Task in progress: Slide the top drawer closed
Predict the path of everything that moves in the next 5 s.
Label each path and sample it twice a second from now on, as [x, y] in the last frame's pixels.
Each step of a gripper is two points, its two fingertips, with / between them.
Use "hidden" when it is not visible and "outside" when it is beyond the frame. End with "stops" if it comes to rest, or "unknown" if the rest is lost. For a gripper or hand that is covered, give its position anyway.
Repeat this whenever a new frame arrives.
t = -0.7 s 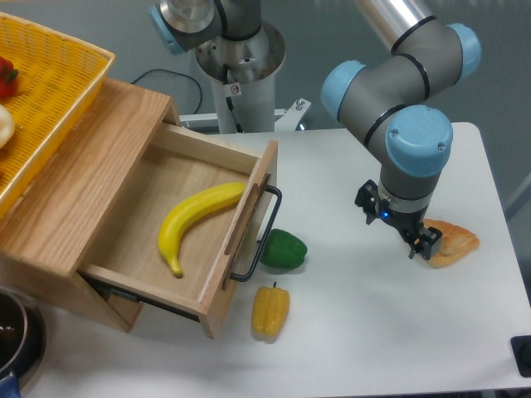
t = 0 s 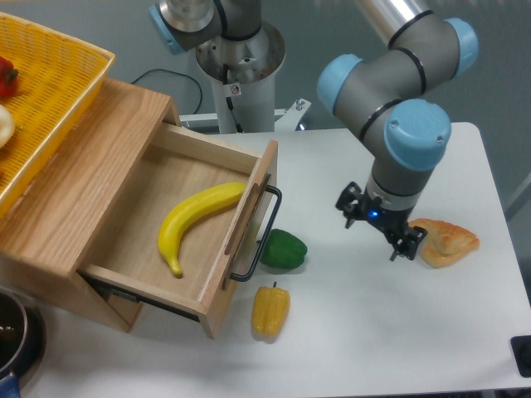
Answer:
wooden drawer with black handle: [183, 226] [183, 226] [176, 223] [167, 220] [155, 216] [131, 209] [105, 200] [89, 195] [82, 193] [76, 191] [73, 190]
yellow banana: [195, 219] [195, 219] [189, 217] [181, 214] [169, 211] [145, 202] [131, 197] hidden hidden hidden hidden
gripper: [405, 256]/[365, 226] [327, 240]/[310, 230] [282, 237]/[278, 234] [273, 234]/[269, 232] [247, 232]/[243, 230] [226, 222]/[222, 219] [195, 216]/[191, 214] [170, 213]/[167, 211] [158, 213]/[154, 211] [228, 242]/[196, 230] [334, 251]/[287, 229]

